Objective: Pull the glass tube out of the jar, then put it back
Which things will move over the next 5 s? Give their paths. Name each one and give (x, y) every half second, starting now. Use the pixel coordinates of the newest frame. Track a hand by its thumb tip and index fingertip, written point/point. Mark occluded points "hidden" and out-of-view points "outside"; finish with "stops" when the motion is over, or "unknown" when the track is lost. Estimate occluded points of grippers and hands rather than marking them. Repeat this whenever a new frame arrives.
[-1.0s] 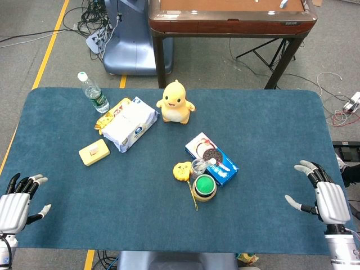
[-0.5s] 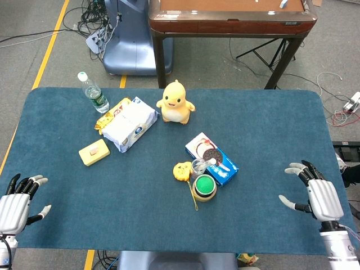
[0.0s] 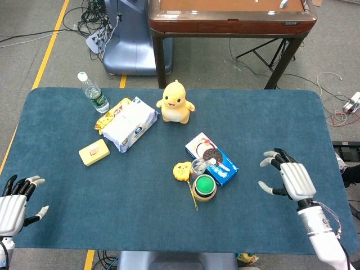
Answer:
glass tube with white cap: (205, 165) (205, 165) (205, 165) (205, 165) (205, 164) (205, 161) (212, 154) (237, 147) (244, 149) (252, 150) (251, 151)
left robot hand: (48, 206)/(44, 180) (45, 208)/(42, 181) (43, 208)/(39, 182) (41, 209)/(37, 182) (39, 209)/(35, 183) (39, 208)/(35, 183) (42, 207)/(37, 182) (45, 207)/(41, 181) stops
right robot hand: (259, 182)/(260, 165) (230, 177)/(229, 161) (217, 175)/(216, 158) (208, 171)/(207, 158) (204, 169)/(204, 160) (203, 165)/(204, 159) (211, 158)/(212, 151) (236, 151)/(237, 144) (242, 152)/(243, 146) (251, 153)/(252, 146) (250, 154)/(251, 148)

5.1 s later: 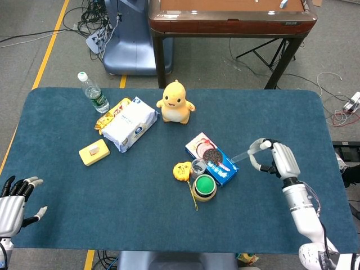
glass tube with white cap: (250, 152) (253, 153) (255, 153) (250, 157) (252, 156) (250, 158) (253, 154) (234, 155) (215, 154) (208, 154) (205, 160)
right robot hand: (250, 155)/(250, 148) (252, 156)/(253, 150) (254, 157)/(254, 150) (248, 160)/(248, 153) (252, 159)/(252, 152) (250, 161)/(250, 154) (252, 157)/(252, 150) (234, 158)/(233, 151) (216, 155)/(216, 149) (208, 157)/(208, 151) (205, 164)/(205, 155)

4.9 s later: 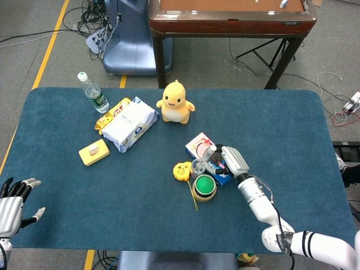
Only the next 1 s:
glass tube with white cap: (205, 158) (204, 166) (204, 166)
left robot hand: (44, 208)/(41, 182) (46, 207)/(43, 181) (51, 204)/(48, 178)
right robot hand: (205, 162)/(205, 156) (205, 170)/(204, 151) (246, 167)/(249, 146)

